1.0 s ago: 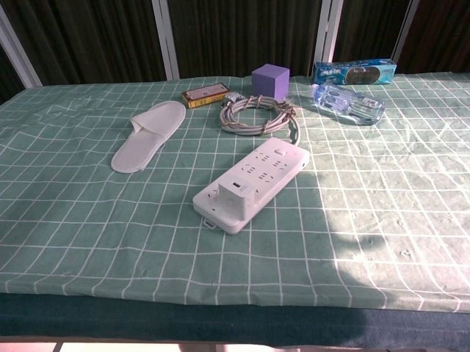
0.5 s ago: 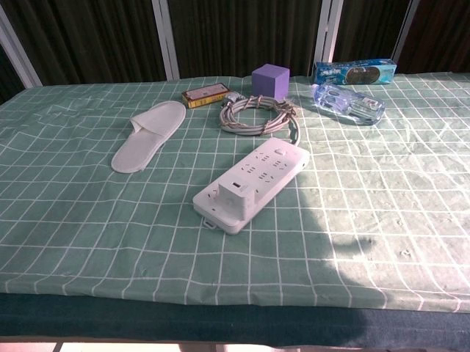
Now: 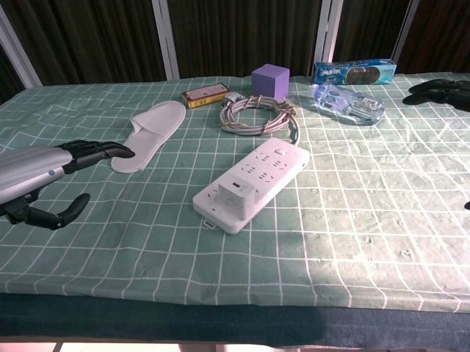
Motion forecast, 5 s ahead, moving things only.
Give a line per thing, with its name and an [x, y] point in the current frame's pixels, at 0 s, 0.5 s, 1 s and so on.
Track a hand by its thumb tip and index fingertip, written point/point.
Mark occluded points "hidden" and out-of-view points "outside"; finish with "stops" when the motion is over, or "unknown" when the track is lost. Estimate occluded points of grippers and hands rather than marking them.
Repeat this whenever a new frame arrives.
left hand: [87, 195]/[134, 155] [138, 213]/[181, 180] [160, 224]/[202, 192] [176, 226]/[217, 194] [183, 229]/[216, 196] [186, 232]/[220, 199] [183, 230]/[219, 197] stops
right hand: [465, 206]/[403, 101] [429, 210]/[366, 115] [432, 216]/[368, 124] [439, 219]/[375, 128] [438, 221]/[372, 131] [364, 216]/[302, 136] [303, 226]/[239, 158] [268, 235]/[209, 178] [256, 229]/[211, 185] [250, 223]/[214, 188] [249, 222]/[217, 191]

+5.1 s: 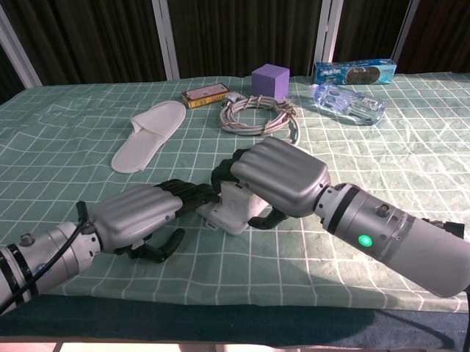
white power strip: [253, 185] [255, 184] [256, 186] [261, 188] [263, 191] [266, 191] [270, 198] stops
white USB charger: [239, 198] [241, 196] [242, 195] [246, 198] [248, 202] [250, 198] [271, 181] [326, 176] [408, 191] [389, 199] [393, 213]
left hand: [182, 230]/[220, 199] [184, 230]/[222, 199] [186, 234]/[224, 202] [189, 238]/[228, 205] [190, 243]/[230, 209] [193, 247]/[236, 212] [195, 244]/[241, 211] [182, 228]/[228, 193] [162, 210]/[206, 173] [108, 191]/[141, 150] [0, 158]/[9, 117]
right hand: [249, 221]/[217, 191] [250, 220]/[220, 189] [250, 221]/[221, 188] [257, 223]/[224, 192] [258, 227]/[225, 196] [261, 225]/[228, 194] [280, 210]/[247, 177] [338, 201]/[300, 170] [428, 207]/[378, 183] [447, 230]/[359, 178] outside

